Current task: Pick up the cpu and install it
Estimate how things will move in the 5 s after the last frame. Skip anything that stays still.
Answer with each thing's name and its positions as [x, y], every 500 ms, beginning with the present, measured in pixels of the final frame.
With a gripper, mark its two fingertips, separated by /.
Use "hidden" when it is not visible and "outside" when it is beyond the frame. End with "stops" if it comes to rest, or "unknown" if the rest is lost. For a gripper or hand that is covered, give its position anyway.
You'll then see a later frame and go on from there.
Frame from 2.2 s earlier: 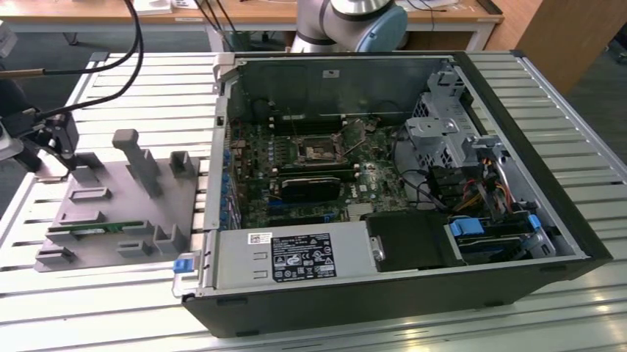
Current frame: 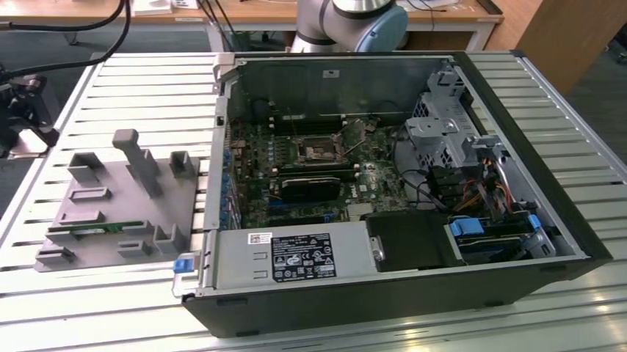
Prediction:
square silver CPU chip: [27, 144] [22, 139] [17, 134] [14, 130] [12, 127] [9, 123] [6, 120] [3, 113] [1, 107] [1, 104] [0, 101]
gripper: [52, 150]/[17, 152] [49, 145]/[13, 147] [45, 141]/[9, 143] [43, 137]/[6, 139] [40, 134]/[3, 136] [38, 131]/[0, 132] [36, 128]/outside [31, 122]/outside [23, 113]/outside [21, 114]/outside [17, 110]/outside

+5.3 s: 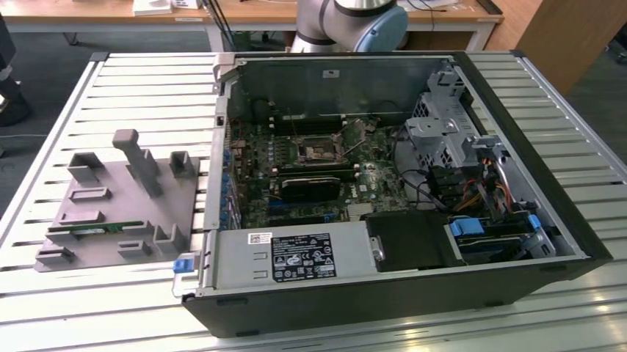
square silver CPU chip: [0, 100] [0, 99] [0, 98] [5, 98] [10, 97] [15, 97] [20, 97] [27, 96] [35, 96] [43, 95] [50, 94]
gripper: [12, 105]/outside [13, 104]/outside [21, 104]/outside [30, 104]/outside [37, 104]/outside [44, 103]/[2, 105] [49, 103]/[8, 104] [55, 103]/[14, 104] [62, 103]/[21, 104] [71, 102]/[30, 104] [78, 102]/[38, 103]

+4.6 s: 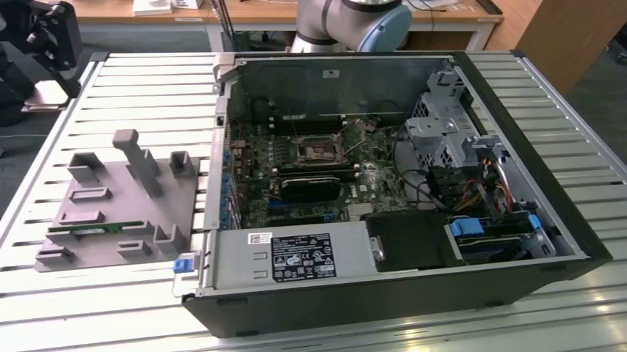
square silver CPU chip: [45, 95] [51, 93] [58, 93] [68, 92] [81, 91] [94, 91] [104, 91] [113, 91] [123, 90] [132, 90] [142, 89]
gripper: [73, 102]/[32, 103] [79, 102]/[39, 103] [82, 99]/[41, 100] [93, 98]/[53, 99] [105, 98]/[65, 99] [118, 97]/[78, 98] [129, 97]/[90, 98] [137, 96]/[98, 97] [146, 96]/[107, 97] [156, 95]/[117, 96] [165, 95]/[127, 96]

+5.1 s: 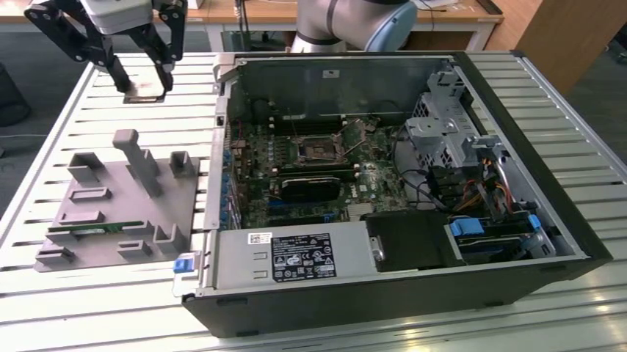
square silver CPU chip: [144, 89] [153, 89] [161, 89] [169, 88] [177, 88] [187, 88] [197, 87] [208, 87] [218, 85] [229, 82] [239, 78]
gripper: [167, 95]/[129, 96] [176, 95]/[138, 95] [183, 94]/[145, 95] [191, 94]/[153, 95] [199, 94]/[162, 95] [208, 93]/[171, 94] [218, 93]/[181, 94] [228, 92]/[191, 93] [237, 92]/[201, 93] [250, 90]/[214, 91] [260, 87]/[225, 88]

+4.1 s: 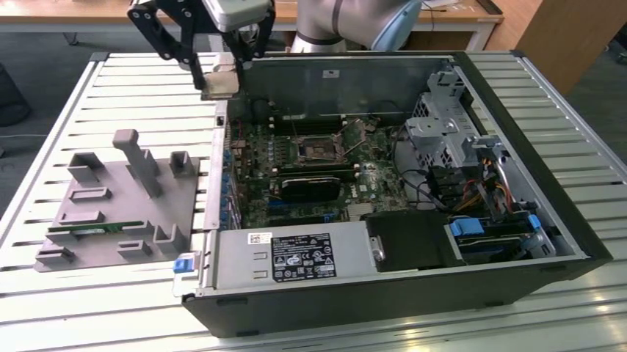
square silver CPU chip: [220, 85] [231, 81] [241, 78] [251, 74] [261, 70] [273, 68] [284, 66] [293, 65] [302, 65] [312, 65] [321, 65]
gripper: [240, 92]/[204, 93] [252, 90]/[217, 90] [262, 86]/[228, 87] [270, 81]/[236, 82] [279, 77]/[246, 77] [289, 74]/[256, 75] [299, 71]/[267, 72] [310, 69]/[279, 70] [324, 69]/[293, 69] [336, 68]/[305, 69] [340, 69]/[309, 69]

